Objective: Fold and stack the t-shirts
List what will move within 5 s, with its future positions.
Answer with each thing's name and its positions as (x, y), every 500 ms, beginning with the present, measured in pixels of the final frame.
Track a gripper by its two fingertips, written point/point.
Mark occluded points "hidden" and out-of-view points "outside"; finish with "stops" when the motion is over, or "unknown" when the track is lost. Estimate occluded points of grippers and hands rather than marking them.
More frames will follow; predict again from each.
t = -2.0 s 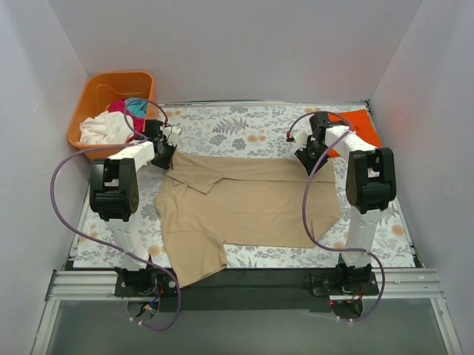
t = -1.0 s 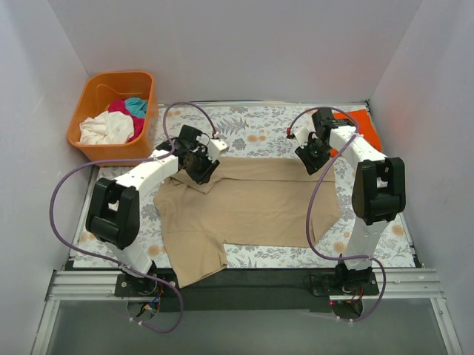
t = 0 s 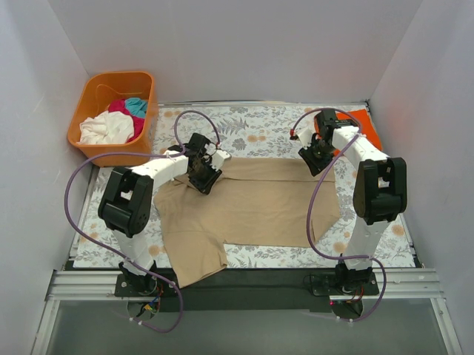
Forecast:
robot's left gripper: (205, 189)/(210, 194) (205, 190)/(209, 194) (210, 190)/(211, 191) (214, 195)/(220, 199) (187, 180)/(194, 185) (176, 186)/(184, 193) (173, 191)/(181, 195) (180, 182)/(182, 183) (174, 200)/(181, 199) (183, 179)/(192, 181) (188, 173)/(196, 174)
robot's right gripper: (313, 175)/(317, 171) (313, 175)/(317, 171) (313, 175)/(317, 171) (313, 175)/(317, 172) (311, 183)/(315, 179) (312, 188)/(315, 184) (312, 189)/(315, 185) (313, 192)/(316, 188) (317, 196)/(319, 192) (319, 203)/(322, 198) (307, 178)/(311, 174)

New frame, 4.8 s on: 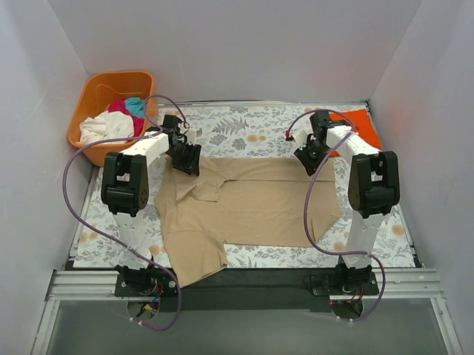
tan t-shirt: (237, 209) (233, 197) stops
robot's left gripper: (191, 173)/(199, 175) (185, 161)/(195, 162) (180, 166)/(190, 172) (178, 207)/(185, 218) (178, 207)/(184, 218) (176, 238)/(176, 251) (177, 249)/(173, 263) (182, 256)/(176, 270) (182, 255)/(182, 258) (189, 244)/(187, 260) (188, 247)/(186, 258)
robot's right gripper: (309, 175)/(312, 171) (303, 170)/(308, 165) (312, 189)/(317, 177) (306, 212)/(310, 202) (319, 226)/(322, 217) (331, 238)/(333, 222) (333, 238)/(334, 225) (334, 237)/(335, 226) (334, 235)/(335, 226) (332, 234)/(333, 224) (331, 232)/(332, 221)

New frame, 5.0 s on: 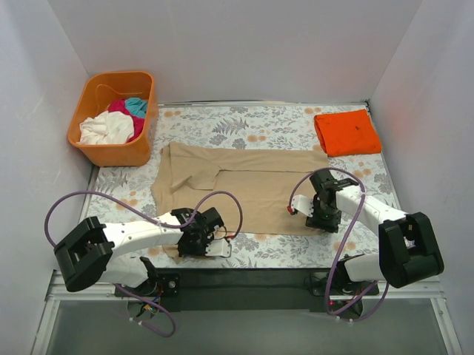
tan t-shirt: (234, 195) (235, 194) (236, 193) (238, 190) (243, 181) (241, 177) stops
robot's left gripper: (187, 249)/(187, 252) (189, 244)/(189, 247) (190, 243)/(190, 246) (191, 223)/(192, 226) (179, 188)/(180, 191) (182, 165)/(183, 168) (182, 162)/(183, 164) (182, 155)/(184, 161) (174, 146)/(180, 152) (181, 168)/(188, 174) (184, 171)/(188, 174)
robot's right gripper: (331, 231)/(332, 220) (328, 222)/(329, 212) (328, 224)/(329, 213) (331, 219)/(331, 218) (333, 193)/(333, 192) (327, 175)/(328, 175) (324, 174)/(324, 173) (322, 173)/(325, 168) (324, 163)/(328, 155) (321, 174)/(325, 168) (320, 178)/(323, 172)

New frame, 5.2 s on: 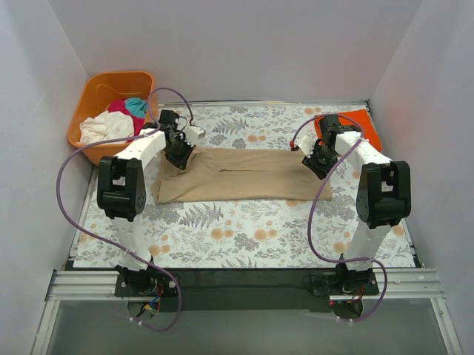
tan t-shirt: (241, 175) (241, 175) (241, 175) (241, 175) (241, 175) (241, 175) (241, 177) (242, 185) stops
robot's left gripper: (184, 168)/(186, 169) (182, 152)/(184, 154) (181, 145)/(182, 146) (181, 145)/(183, 146) (178, 141)/(183, 146) (187, 145)/(190, 146) (188, 173)/(192, 173) (185, 164)/(190, 165) (187, 178)/(191, 179) (208, 141)/(213, 143) (209, 128)/(215, 130)
robot's right gripper: (320, 178)/(323, 172) (320, 180)/(323, 174) (320, 181)/(323, 175) (320, 182)/(323, 176) (319, 182)/(322, 176) (315, 171)/(317, 168) (316, 193)/(318, 189) (316, 198)/(318, 194) (315, 205)/(316, 202) (284, 224)/(285, 220) (290, 201)/(291, 196)

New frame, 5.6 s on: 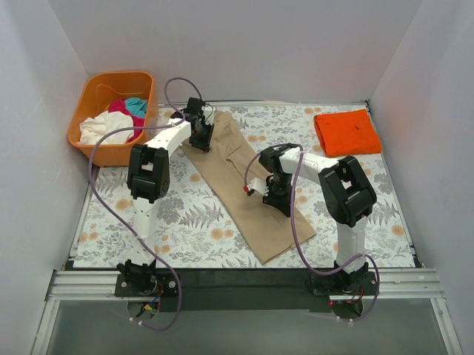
tan t-shirt: (244, 184) (244, 186) (243, 187) (242, 186) (241, 180) (240, 174) stops
robot's left gripper: (205, 150)/(210, 151) (223, 139)/(228, 141) (220, 128)/(227, 131) (220, 149)/(226, 150) (224, 134)/(231, 136) (216, 116)/(229, 122) (203, 200)/(208, 215) (203, 211)/(204, 229) (211, 222)/(210, 239) (222, 234)/(219, 250) (227, 239)/(225, 249)
robot's right gripper: (287, 217)/(288, 213) (260, 228)/(261, 224) (258, 221)/(259, 215) (260, 227)/(261, 223) (255, 215)/(257, 211) (259, 187)/(262, 174) (282, 232)/(279, 217) (274, 229)/(270, 216) (276, 232)/(272, 221) (271, 227)/(271, 226) (270, 230)/(270, 229)

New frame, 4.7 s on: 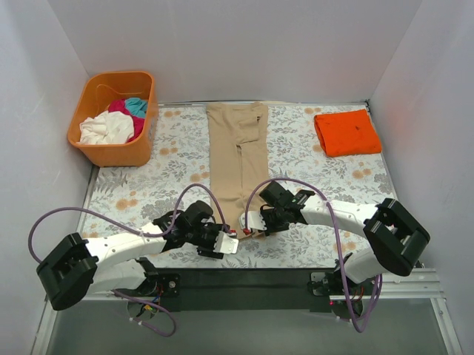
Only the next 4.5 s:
tan t-shirt: (240, 172) (240, 172) (239, 175) (238, 179) (238, 172) (238, 167) (238, 162) stops
robot's left gripper: (225, 238)/(222, 253) (226, 241)/(225, 245) (220, 244)/(220, 247) (222, 242)/(221, 245) (214, 201)/(215, 204) (214, 169)/(214, 172) (214, 156)/(215, 158) (209, 148)/(213, 155) (210, 193)/(212, 209) (213, 200)/(213, 215)
robot's right gripper: (271, 227)/(270, 227) (271, 233)/(270, 232) (272, 241)/(272, 240) (271, 240)/(271, 239) (269, 205)/(269, 204) (263, 170)/(263, 170) (262, 159)/(262, 157) (261, 150)/(262, 139) (271, 199)/(271, 186) (268, 203)/(267, 193)

